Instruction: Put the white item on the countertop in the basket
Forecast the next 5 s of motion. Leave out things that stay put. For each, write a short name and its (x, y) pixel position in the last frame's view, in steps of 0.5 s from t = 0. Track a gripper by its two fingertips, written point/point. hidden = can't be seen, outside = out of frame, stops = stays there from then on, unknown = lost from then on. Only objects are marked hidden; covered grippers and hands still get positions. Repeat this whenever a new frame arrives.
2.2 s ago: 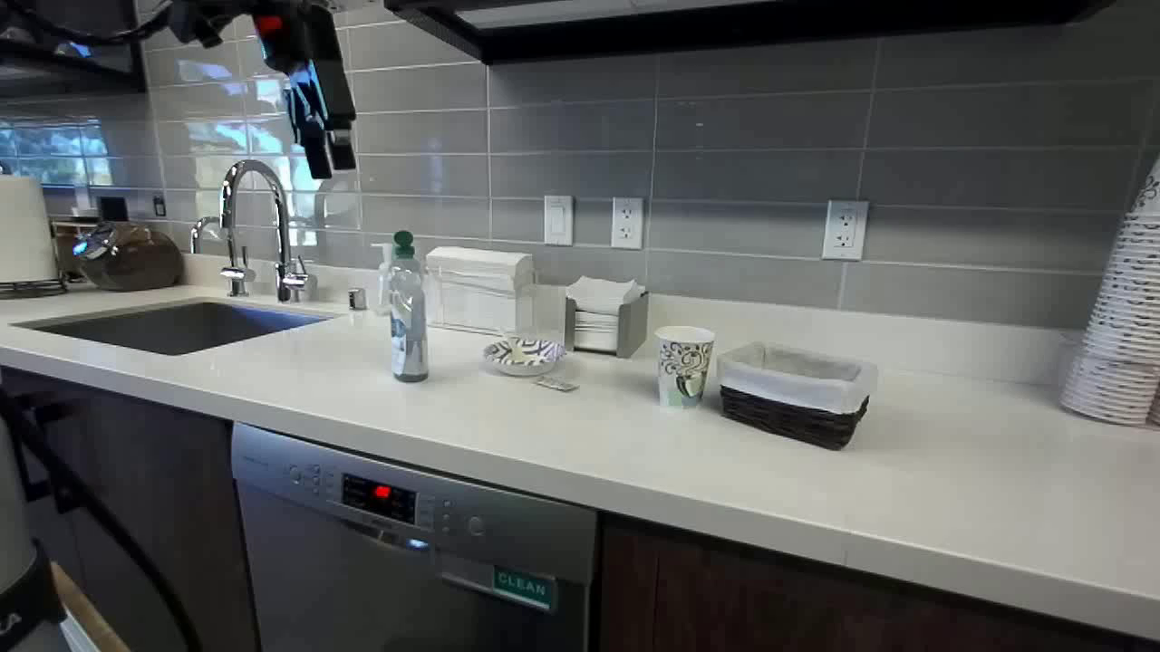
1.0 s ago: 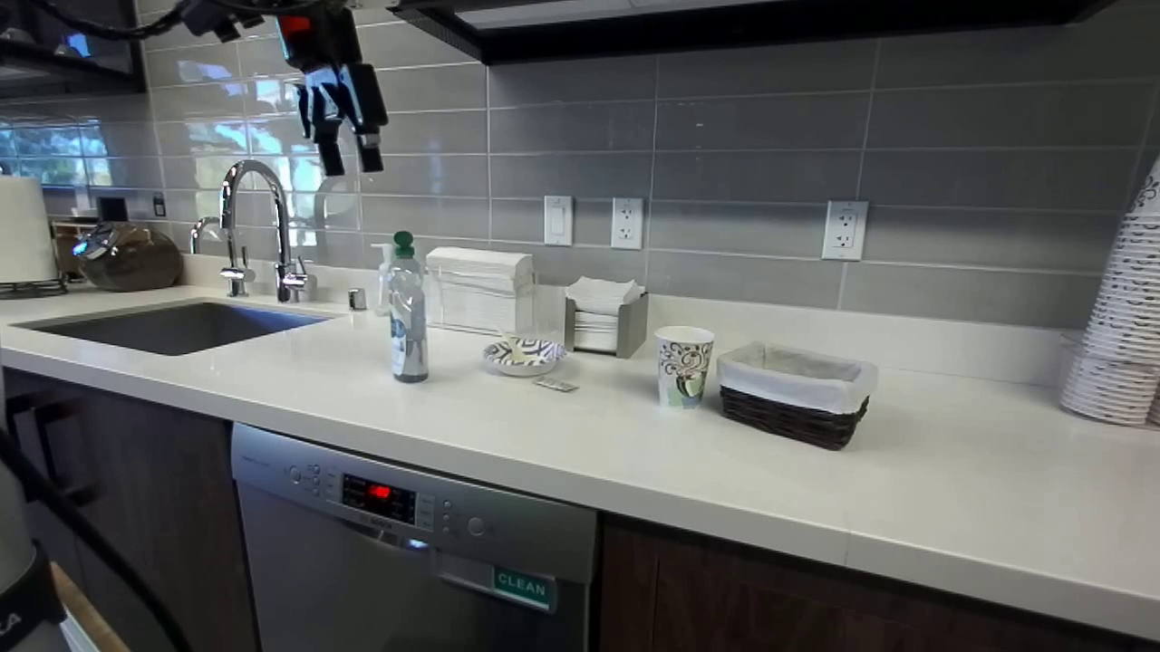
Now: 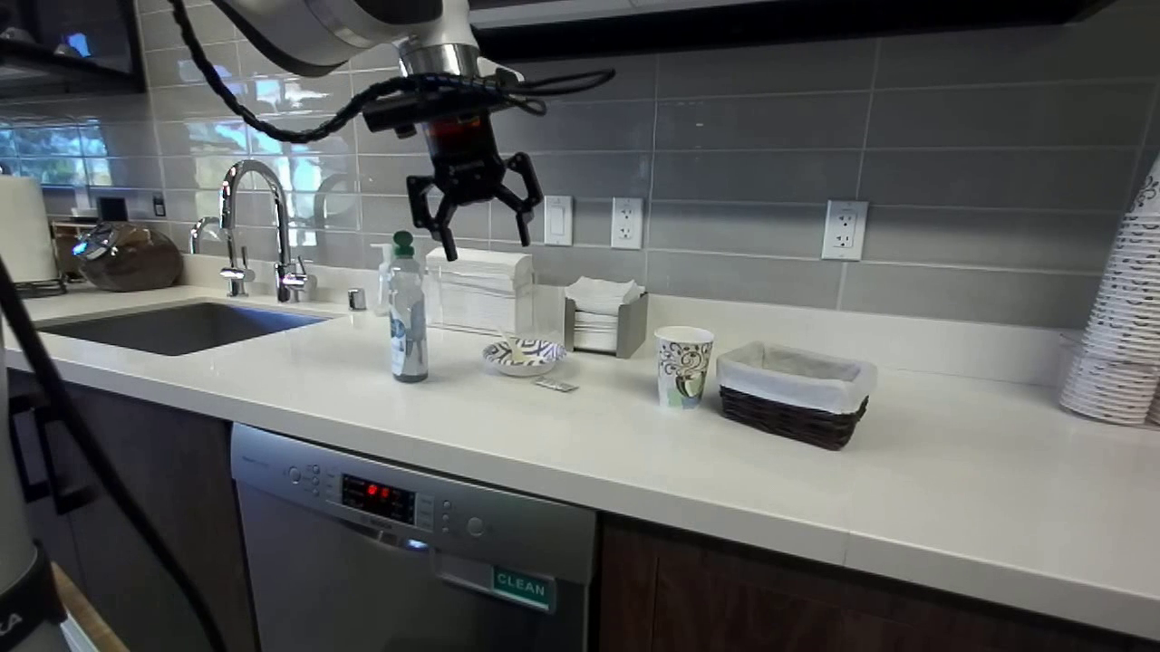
gripper: (525, 244)/(457, 259) (525, 239)/(458, 254) (555, 255)/(487, 269) (571, 289)/(510, 301) (581, 316)/(534, 333) (584, 338)/(543, 358) (585, 348)/(545, 368) (581, 353)/(541, 372) (585, 363)/(550, 382) (584, 377)/(561, 390) (578, 380)/(564, 388)

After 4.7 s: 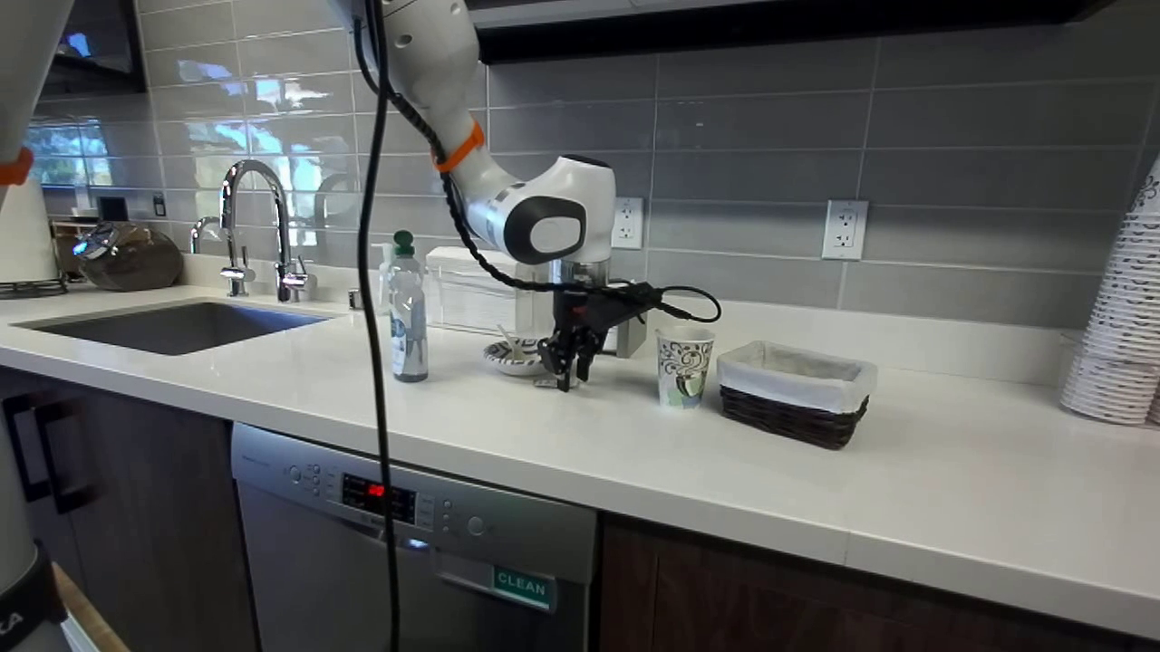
gripper: (581, 379)/(563, 389) (576, 381)/(563, 388) (565, 386)/(565, 386) (566, 384)/(565, 384) (574, 359)/(573, 359) (575, 361)/(573, 362) (584, 358)/(574, 371) (570, 365)/(561, 383) stops

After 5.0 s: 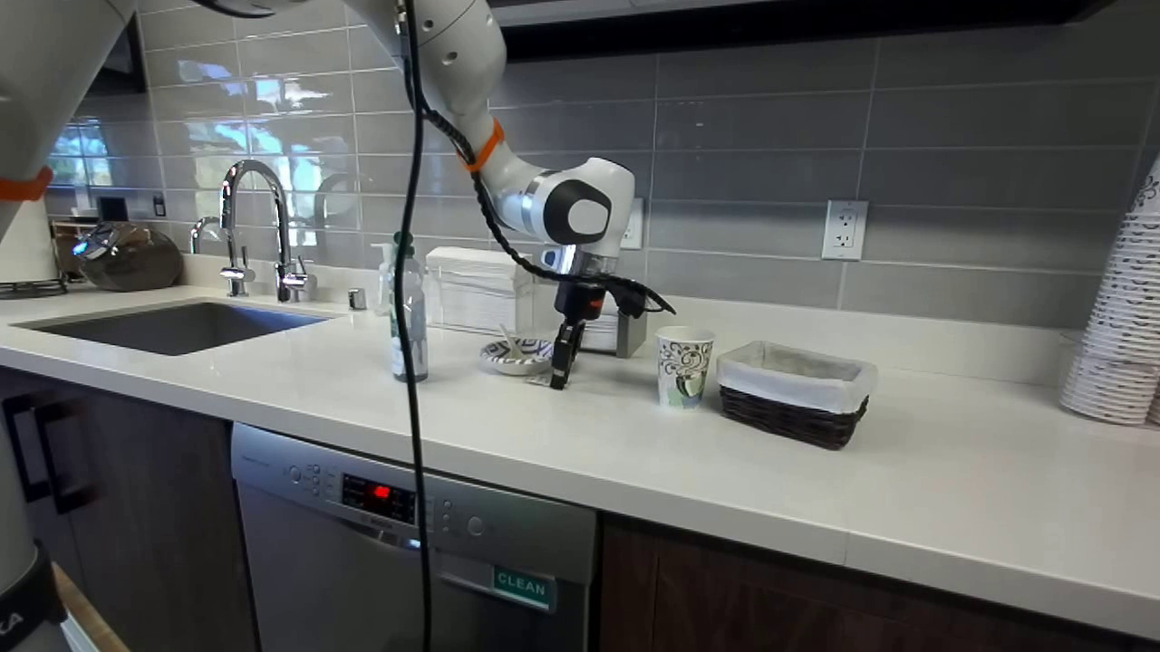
small white packet: (547, 380) (547, 380) (547, 380) (554, 374) (586, 351) (601, 329) (634, 298) (708, 285) (805, 297) (824, 294) hidden
gripper: (561, 382)/(558, 388) (561, 383)/(558, 387) (560, 385)/(559, 385) (565, 379)/(565, 379) (602, 348)/(602, 348) (612, 332)/(612, 332) (643, 301)/(643, 301) (719, 287)/(718, 287) (806, 305)/(806, 305) (849, 300)/(849, 300) (817, 303)/(805, 312)

